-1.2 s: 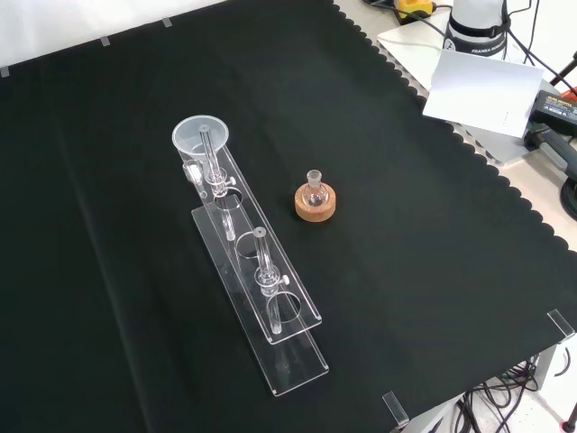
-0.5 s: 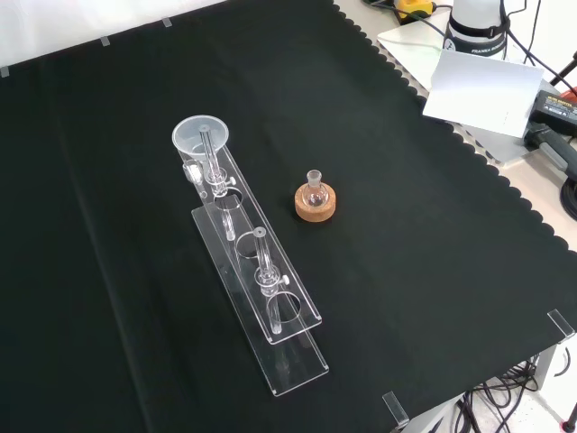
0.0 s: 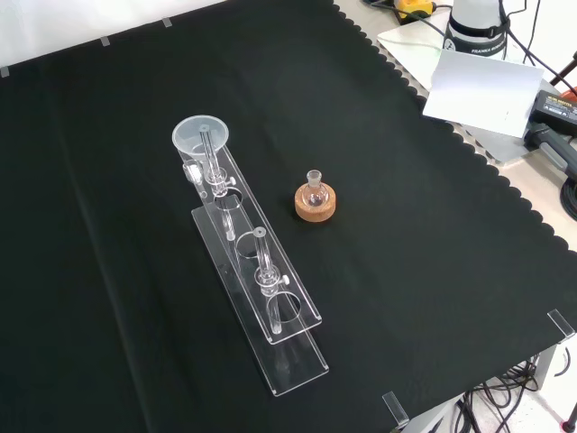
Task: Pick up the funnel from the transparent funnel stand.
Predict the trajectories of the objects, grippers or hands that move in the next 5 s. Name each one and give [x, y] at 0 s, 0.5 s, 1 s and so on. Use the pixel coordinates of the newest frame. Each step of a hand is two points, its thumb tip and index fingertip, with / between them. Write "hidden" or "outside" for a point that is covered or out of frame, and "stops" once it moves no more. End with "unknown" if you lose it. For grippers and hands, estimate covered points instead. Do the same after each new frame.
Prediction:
five-fingered robot hand: outside outside outside [248, 44]/[171, 28] [251, 84]/[165, 70] [258, 113]/[163, 101] [259, 133]/[159, 127] [258, 142]/[158, 138] [256, 150]/[156, 149] stops

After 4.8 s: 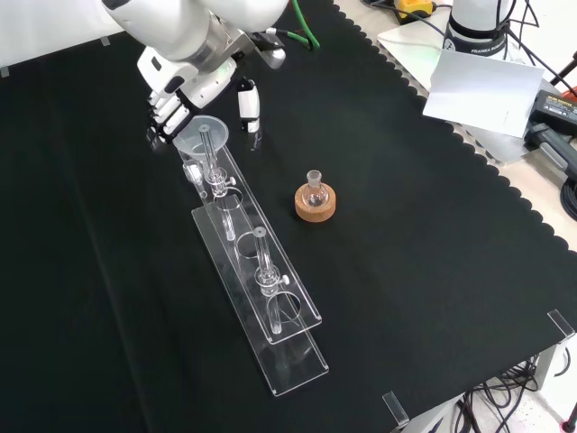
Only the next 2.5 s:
translucent plastic funnel: [201, 145] [201, 145] [203, 144] [204, 143] [203, 125] [200, 95]
glass tube with stopcock: [217, 181] [217, 181] [219, 180] [221, 179] [224, 177] [228, 174]
five-fingered robot hand: [253, 150]/[155, 150] [256, 154]/[160, 157] [253, 153]/[163, 155] [249, 151]/[166, 152] [243, 135]/[164, 129] [235, 108]/[160, 90]

